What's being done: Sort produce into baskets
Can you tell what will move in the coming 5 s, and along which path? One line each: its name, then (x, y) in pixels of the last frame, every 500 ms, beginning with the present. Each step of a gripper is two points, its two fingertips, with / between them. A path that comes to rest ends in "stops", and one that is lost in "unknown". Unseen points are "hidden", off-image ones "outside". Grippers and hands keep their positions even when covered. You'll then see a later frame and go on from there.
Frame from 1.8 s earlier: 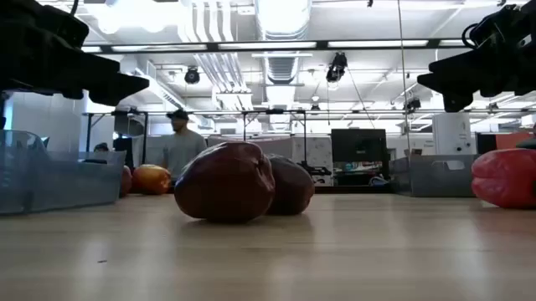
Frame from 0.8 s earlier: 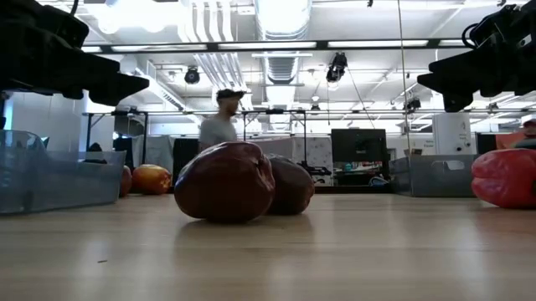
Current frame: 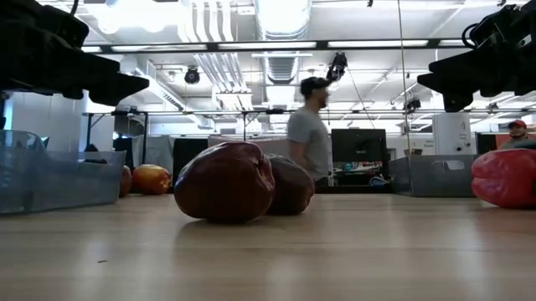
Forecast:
reddish brown bell pepper: (116, 181) (116, 181) (116, 181) (116, 181) (116, 181) (116, 181) (120, 181) (129, 178) (124, 133) (86, 127) (60, 154)
robot's left gripper: (147, 83)/(118, 69) (147, 83)/(119, 68) (148, 72)/(147, 32) (142, 94)/(164, 67) (104, 127)/(146, 120) (100, 164)/(142, 165) (105, 182)/(146, 184) (117, 182)/(142, 183) (115, 142)/(141, 139) (51, 132)/(80, 132) (41, 162)/(75, 169)

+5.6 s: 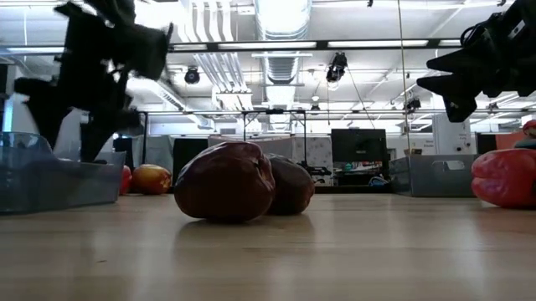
dark red bell pepper: (224, 182) (224, 182) (224, 182) (213, 182) (209, 184) (160, 113) (107, 119) (88, 145) (73, 170) (70, 176) (70, 176)
robot's left gripper: (54, 150)/(87, 163) (199, 94)/(192, 78) (240, 146)/(225, 138) (247, 173)/(231, 167) (240, 196)/(225, 197) (195, 115)/(182, 109) (117, 124)/(134, 123) (79, 156)/(110, 161) (73, 143)/(108, 151) (208, 105)/(201, 96) (266, 147)/(257, 149)
robot's right gripper: (426, 74)/(419, 87) (425, 72)/(419, 88) (430, 68)/(425, 88) (431, 70)/(426, 90) (430, 70)/(426, 90) (429, 70)/(425, 90) (423, 73)/(421, 93) (422, 72)/(422, 92) (422, 72)/(422, 92) (431, 43)/(429, 65) (430, 48)/(428, 70)

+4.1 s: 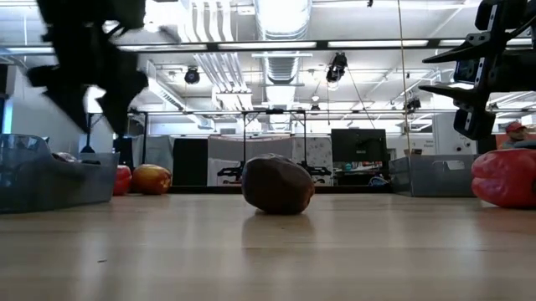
dark purple bell pepper: (278, 184) (278, 184) (278, 184) (278, 184) (278, 175) (248, 138) (182, 89) (83, 99) (77, 134) (78, 152) (74, 165)
bright red bell pepper: (508, 178) (508, 178) (508, 178) (508, 178) (511, 177) (517, 175) stops
robot's left gripper: (93, 132)/(123, 137) (218, 116)/(214, 110) (275, 158)/(266, 164) (281, 185)/(269, 190) (272, 203)/(266, 207) (247, 168)/(237, 166) (181, 117)/(172, 102) (59, 115)/(44, 114) (71, 146)/(70, 156) (85, 125)/(82, 136) (170, 73)/(175, 51)
robot's right gripper: (422, 72)/(422, 92) (431, 43)/(429, 65) (430, 49)/(427, 71) (427, 60)/(426, 81) (418, 88)/(420, 108) (416, 111)/(421, 130) (411, 112)/(416, 130) (403, 97)/(406, 115) (397, 92)/(400, 111) (382, 74)/(385, 93) outside

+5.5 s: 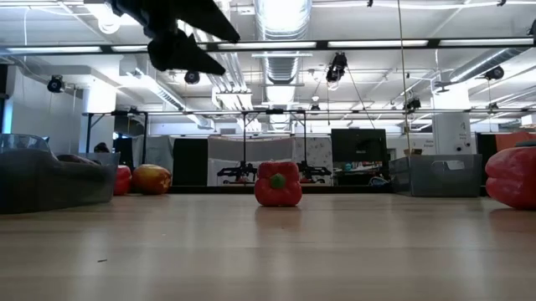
dark red pepper with green stem: hidden hidden hidden hidden hidden hidden hidden (513, 124) (323, 127) (248, 155) (228, 166)
robot's left gripper: (225, 71)/(237, 42) (227, 91)/(239, 65) (226, 90)/(238, 62) (222, 84)/(231, 53) (218, 80)/(230, 53) (216, 81)/(228, 55) (214, 81)/(226, 55) (176, 66)/(177, 36) (123, 43)/outside (115, 55)/(107, 6) (130, 61)/(122, 19)
robot's right gripper: outside outside outside outside outside outside outside outside/(498, 152) (284, 113)/(277, 127) (206, 158)/(208, 166) (201, 154)/(202, 165)

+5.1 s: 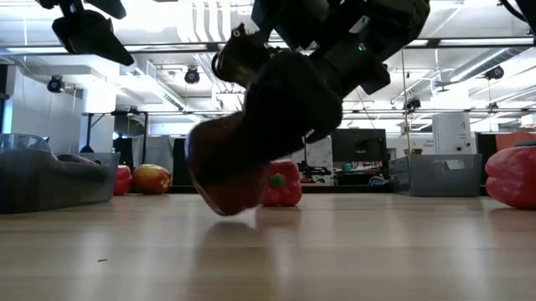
dark red pepper with green stem: (228, 165) (212, 152) (204, 173) (218, 173) (234, 174) (247, 176) (228, 158) (144, 112) (37, 112) (10, 134) (17, 166)
robot's left gripper: (131, 62)/(124, 20) (125, 73)/(116, 30) (149, 89)/(147, 56) (195, 118)/(189, 96) (225, 142)/(225, 127) (253, 157)/(260, 151) (256, 153)/(264, 150) (166, 104)/(160, 97) (33, 91)/(29, 88) outside (60, 75)/(74, 61)
robot's right gripper: (200, 153)/(200, 163) (182, 147)/(196, 152) (171, 159)/(193, 169) (227, 154)/(238, 165) (229, 149)/(237, 160) (254, 156)/(254, 166) (268, 149)/(265, 161) (276, 48)/(273, 88) (254, 42)/(260, 80) (260, 22)/(265, 74) (403, 8)/(378, 60)

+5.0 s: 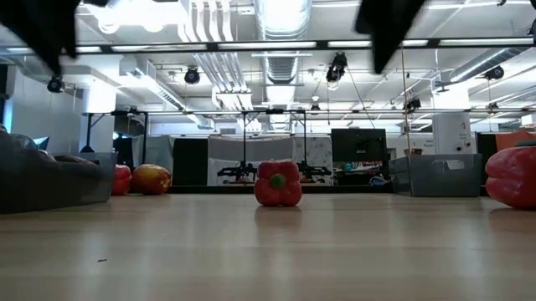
robot's left gripper: (60, 75)/(74, 61) outside (184, 25)/(205, 5) (179, 94)/(197, 92) (176, 122)/(187, 128) (168, 141)/(170, 140) (166, 146)/(172, 147) (171, 124)/(176, 121) (163, 120)/(172, 118) (155, 124)/(166, 120) (158, 137)/(169, 136)
robot's right gripper: (403, 8)/(378, 60) outside (424, 63)/(422, 87) (300, 29)/(315, 65) (316, 31)/(317, 64) (349, 64)/(356, 82) (339, 74)/(353, 87) (345, 44)/(359, 58) (357, 32)/(366, 44) (349, 28)/(357, 37) (345, 29)/(355, 38)

